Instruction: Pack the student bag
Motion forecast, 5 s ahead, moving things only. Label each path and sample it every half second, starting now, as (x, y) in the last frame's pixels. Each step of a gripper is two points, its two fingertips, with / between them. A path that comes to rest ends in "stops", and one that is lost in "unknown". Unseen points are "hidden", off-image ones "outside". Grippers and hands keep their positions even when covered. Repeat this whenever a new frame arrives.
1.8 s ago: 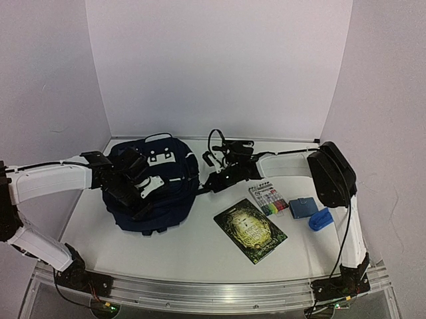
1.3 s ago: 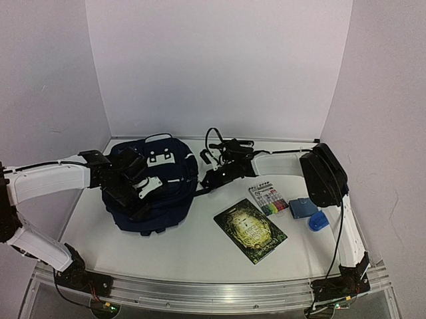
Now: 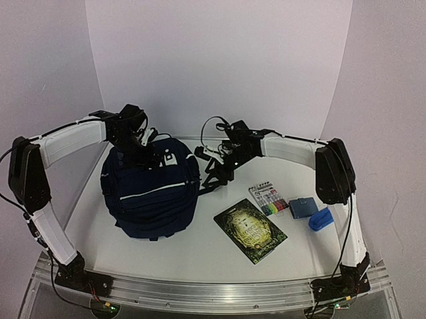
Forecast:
left gripper: (148, 167)/(160, 164) (149, 166)/(164, 162) (150, 164)/(169, 160) (160, 160)/(175, 158) (171, 154)/(184, 153) (174, 161)/(180, 159) (150, 156)/(156, 155) (146, 152)/(153, 151) (159, 154)/(165, 153) (136, 150)/(143, 149) (155, 153)/(162, 152)
right gripper: (202, 185)/(208, 189) (199, 183)/(205, 188) (196, 181)/(201, 187) (195, 181)/(200, 187) (194, 181)/(199, 186) (195, 181)/(198, 185) (196, 185)/(199, 188) (195, 178)/(197, 181) (198, 181)/(200, 184) (198, 178)/(200, 182) (200, 175)/(202, 177)

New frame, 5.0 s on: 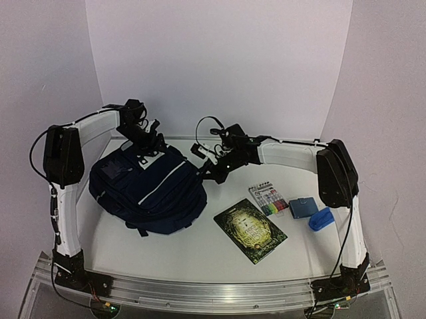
navy blue backpack: (148, 187) (149, 187) (147, 186) (141, 187) (140, 186) (141, 185) (142, 185) (140, 184) (138, 184) stops
left gripper: (155, 153)/(162, 152) (160, 156)/(166, 155) (154, 158)/(160, 157) (143, 156)/(149, 154) (148, 151)/(160, 147) (164, 159)/(180, 154) (173, 166)/(183, 162) (168, 158)/(173, 156) (163, 154)/(167, 152) (160, 152)/(164, 150) (158, 150)/(163, 148)
right gripper: (200, 175)/(202, 177) (200, 175)/(202, 178) (199, 178)/(201, 181) (195, 179)/(198, 182) (193, 176)/(195, 179) (193, 173)/(195, 176) (193, 173)/(195, 176) (185, 186)/(187, 189) (173, 193)/(176, 197) (162, 201)/(166, 206) (152, 213)/(157, 219)

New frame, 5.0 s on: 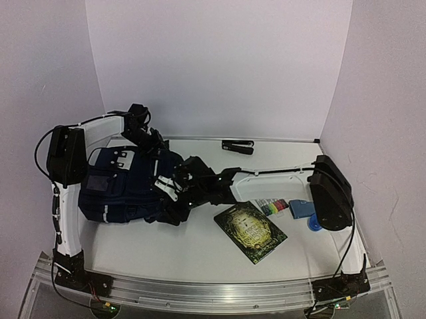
left gripper: (158, 150)/(163, 148) (170, 150)/(187, 142) (211, 193)/(226, 189) (216, 198)/(227, 196) (221, 203)/(227, 203) (223, 207)/(229, 207) (225, 210)/(231, 209) (223, 214)/(229, 212) (222, 213)/(230, 210) (220, 210)/(227, 206) (219, 205)/(225, 203)
right gripper: (152, 213)/(157, 219) (233, 202)/(247, 204) (284, 238)/(289, 238) (279, 238)/(285, 239) (275, 237)/(282, 240) (273, 237)/(279, 239) (272, 236)/(276, 237) (269, 237)/(274, 238) (274, 239)/(279, 245) (273, 237)/(278, 243) (267, 232)/(272, 236)

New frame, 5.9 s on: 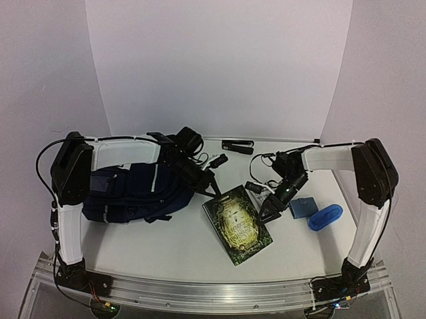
green hardcover book: (237, 225) (237, 223) (239, 218) (241, 211) (234, 192) (222, 151) (224, 118) (227, 111) (238, 130) (249, 152) (249, 156)
left gripper: (217, 197)/(221, 196) (218, 197)/(222, 195) (219, 194)/(222, 192) (222, 189)/(226, 187) (215, 173)/(219, 171) (199, 137)/(203, 134) (196, 107)/(199, 105) (197, 101)/(200, 99) (183, 121)/(191, 119) (171, 152)/(184, 150) (175, 167)/(185, 167)
right gripper: (257, 223)/(262, 223) (254, 222)/(258, 223) (257, 216)/(260, 218) (260, 206)/(263, 208) (261, 173)/(264, 176) (262, 128)/(264, 134) (257, 119)/(261, 126) (252, 115)/(255, 118) (258, 132)/(261, 134) (265, 153)/(267, 155) (265, 156)/(267, 158)

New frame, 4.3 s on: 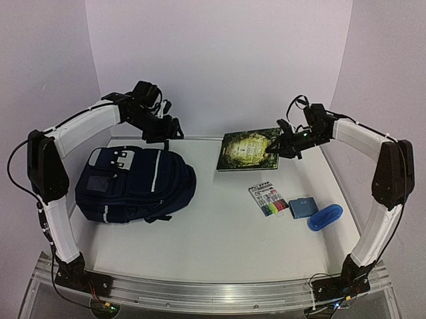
navy blue backpack: (134, 185) (134, 185) (133, 185) (139, 184) (147, 183) (154, 181) (159, 181) (167, 181) (176, 180) (179, 180) (180, 179)
green hardcover book: (250, 150) (249, 156) (249, 156) (247, 159) (244, 161) (238, 160) (221, 149) (211, 167) (198, 167) (193, 164) (191, 162)
left gripper: (169, 140)/(183, 138) (174, 165)/(186, 164) (176, 168)/(184, 169) (177, 163)/(183, 163) (177, 155)/(183, 155) (179, 150)/(184, 149) (185, 148)/(189, 147) (194, 146)/(199, 144) (202, 142)/(206, 139) (204, 140)/(209, 138) (204, 139)/(209, 137)
right gripper: (265, 150)/(268, 152) (264, 156)/(267, 158) (265, 156)/(267, 158) (263, 159)/(265, 161) (260, 161)/(263, 163) (253, 161)/(256, 163) (235, 150)/(238, 152) (223, 167)/(226, 169) (207, 167)/(209, 170) (206, 163)/(208, 166) (207, 159)/(210, 162)

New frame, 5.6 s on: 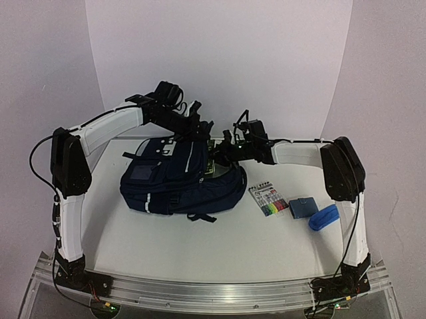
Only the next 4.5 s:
left gripper: (204, 138)/(209, 136) (205, 138)/(210, 135) (204, 139)/(208, 136) (202, 140)/(211, 138) (184, 148)/(198, 142) (166, 153)/(181, 145) (161, 153)/(175, 145) (158, 152)/(172, 144) (158, 152)/(172, 144) (156, 172)/(169, 166)
right gripper: (209, 154)/(212, 158) (212, 156)/(215, 160) (210, 152)/(212, 157) (217, 146)/(223, 159) (216, 169)/(222, 182) (201, 195)/(205, 204) (194, 199)/(199, 208) (195, 196)/(201, 203) (200, 196)/(203, 203) (204, 192)/(206, 199)

